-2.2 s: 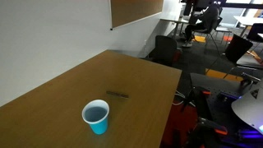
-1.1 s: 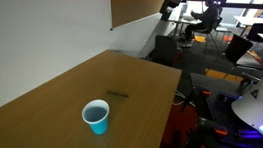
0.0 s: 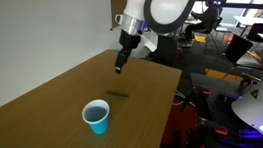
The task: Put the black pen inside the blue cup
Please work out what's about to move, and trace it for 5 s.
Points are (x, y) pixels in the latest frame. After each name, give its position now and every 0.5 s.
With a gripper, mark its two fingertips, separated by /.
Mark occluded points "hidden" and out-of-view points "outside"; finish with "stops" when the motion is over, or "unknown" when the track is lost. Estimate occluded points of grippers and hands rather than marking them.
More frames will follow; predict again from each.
black pen: (118, 95) (118, 95) (118, 95) (118, 95) (118, 95) (118, 95) (118, 95) (118, 94) (118, 92) (111, 89) (105, 83)
gripper: (124, 62)/(118, 72) (118, 70)/(112, 80) (117, 76)/(112, 86) (117, 78)/(111, 88) (119, 81)/(113, 90) (119, 83)/(113, 93) (116, 87)/(112, 94) (115, 89)/(113, 92) (114, 90)/(113, 91) (107, 87)/(106, 88) (100, 80)/(99, 81)

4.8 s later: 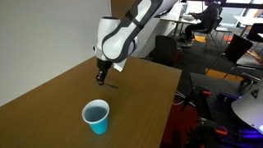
black pen: (106, 85) (103, 80) (104, 81) (108, 81) (109, 80) (109, 80) (106, 81) (105, 79) (104, 78) (100, 78) (101, 81)
gripper: (102, 83)/(101, 84) (98, 78)/(97, 79) (98, 78)/(98, 79) (103, 79)/(103, 80) (105, 77)/(105, 78) (104, 79)/(104, 80) (100, 80)/(100, 81) (99, 79)/(100, 79) (98, 77)/(99, 77) (93, 76)/(94, 76) (94, 77)/(96, 77)

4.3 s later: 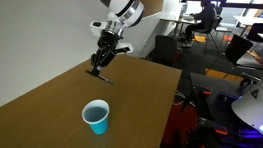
black pen: (100, 78) (100, 80) (101, 82) (102, 84) (103, 88) (99, 95) (89, 97) (84, 100) (86, 103) (88, 106) (90, 111)
gripper: (94, 76)/(95, 76) (93, 76)/(95, 76) (95, 78)/(97, 78) (99, 83)/(101, 83) (101, 84)/(104, 84) (97, 95)/(101, 95) (84, 94)/(87, 95) (80, 97)/(83, 98) (90, 104)/(93, 105) (91, 107)/(104, 111) (81, 99)/(107, 106)

